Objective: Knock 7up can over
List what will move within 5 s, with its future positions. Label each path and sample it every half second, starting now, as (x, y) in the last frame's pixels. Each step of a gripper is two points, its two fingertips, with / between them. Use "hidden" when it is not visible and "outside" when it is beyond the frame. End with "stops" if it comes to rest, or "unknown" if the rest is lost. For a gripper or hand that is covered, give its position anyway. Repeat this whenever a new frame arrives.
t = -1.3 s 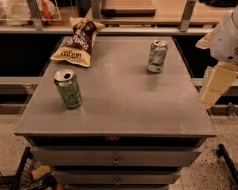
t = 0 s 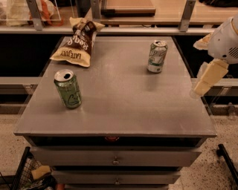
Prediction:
white gripper with yellow fingers: (194, 96)/(194, 46) (189, 92)/(191, 49) (185, 88)/(188, 49) (181, 85)/(184, 49) (177, 83)/(180, 48) (173, 80)/(176, 46) (169, 78)/(173, 44) (162, 76)/(167, 45) (157, 75)/(162, 46) (150, 71)/(157, 47) (147, 67)/(153, 50)

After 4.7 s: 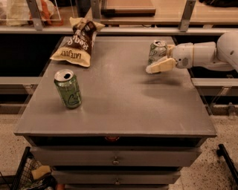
silver and green 7up can: (157, 56) (155, 57) (156, 56) (161, 50) (162, 47) (157, 54) (149, 69) (145, 89) (143, 96) stops
white gripper with yellow fingers: (148, 70)/(155, 47) (146, 66)/(152, 51) (148, 63)/(153, 52) (154, 61)/(156, 47) (158, 62)/(155, 44) (158, 67)/(148, 49) (157, 80)/(139, 66) (154, 95)/(133, 85) (154, 101)/(131, 92) (155, 101)/(129, 91) (161, 100)/(123, 88)

